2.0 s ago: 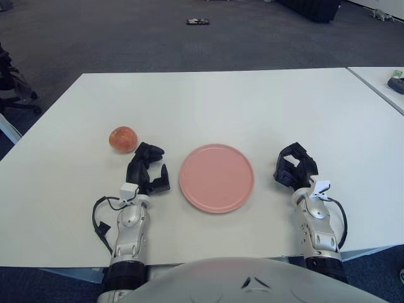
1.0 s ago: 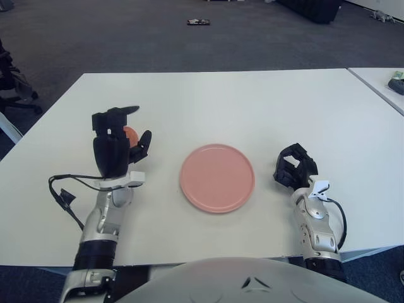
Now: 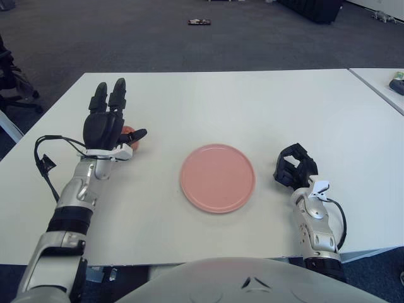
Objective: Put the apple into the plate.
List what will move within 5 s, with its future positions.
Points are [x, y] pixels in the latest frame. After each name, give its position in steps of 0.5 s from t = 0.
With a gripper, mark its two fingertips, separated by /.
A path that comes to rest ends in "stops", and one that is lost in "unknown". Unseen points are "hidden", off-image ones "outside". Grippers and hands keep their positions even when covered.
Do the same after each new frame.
red apple: [123, 140] [123, 139] [124, 139] [124, 138] [124, 137] [125, 136] [126, 136] [128, 135] [130, 134] stops
left gripper: [146, 131]/[122, 79] [149, 138]/[133, 89] [147, 143]/[134, 98] [145, 145]/[133, 103] [143, 146]/[132, 108] [143, 145]/[134, 111] [143, 145]/[137, 114] [143, 145]/[141, 117] [140, 146]/[144, 123] stops

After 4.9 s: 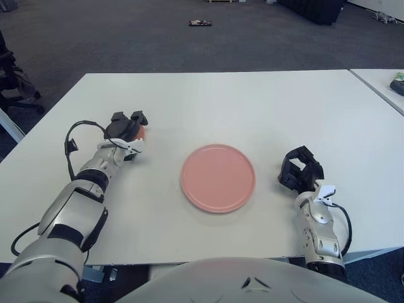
red apple: [131, 134] [135, 133] [160, 123] [179, 114] [217, 122] [247, 156] [261, 171] stops
left gripper: [138, 148]/[146, 124] [142, 146]/[151, 124] [164, 136]/[173, 114] [182, 127]/[191, 109] [213, 134]/[227, 124] [222, 159]/[237, 157] [224, 177]/[238, 180] [222, 184]/[235, 189] [221, 182]/[234, 187] [219, 176]/[232, 178] [209, 160]/[220, 157]

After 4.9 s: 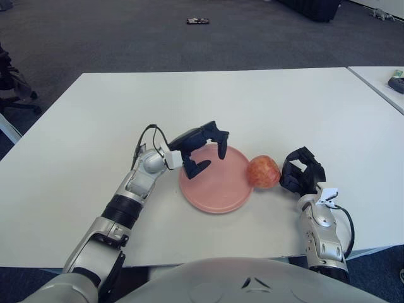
red apple: [263, 172] [255, 164] [246, 157] [222, 163] [197, 169] [202, 170] stops
left gripper: [210, 162]/[222, 158] [204, 156]/[214, 150] [197, 151]/[205, 143] [191, 153]/[198, 143] [186, 153]/[190, 143] [182, 155]/[185, 143] [177, 153]/[178, 143] [172, 151]/[171, 142] [170, 150]/[168, 142] [171, 152]/[169, 142] [173, 155]/[172, 145]
right gripper: [286, 161]/[288, 157] [275, 153]/[277, 150] [264, 145]/[266, 141] [256, 145]/[258, 141] [251, 146]/[253, 141] [250, 145]/[252, 141] [255, 147]/[256, 142] [259, 148]/[261, 144] [264, 150]/[266, 146] [270, 154]/[271, 150] [270, 155]/[272, 151]

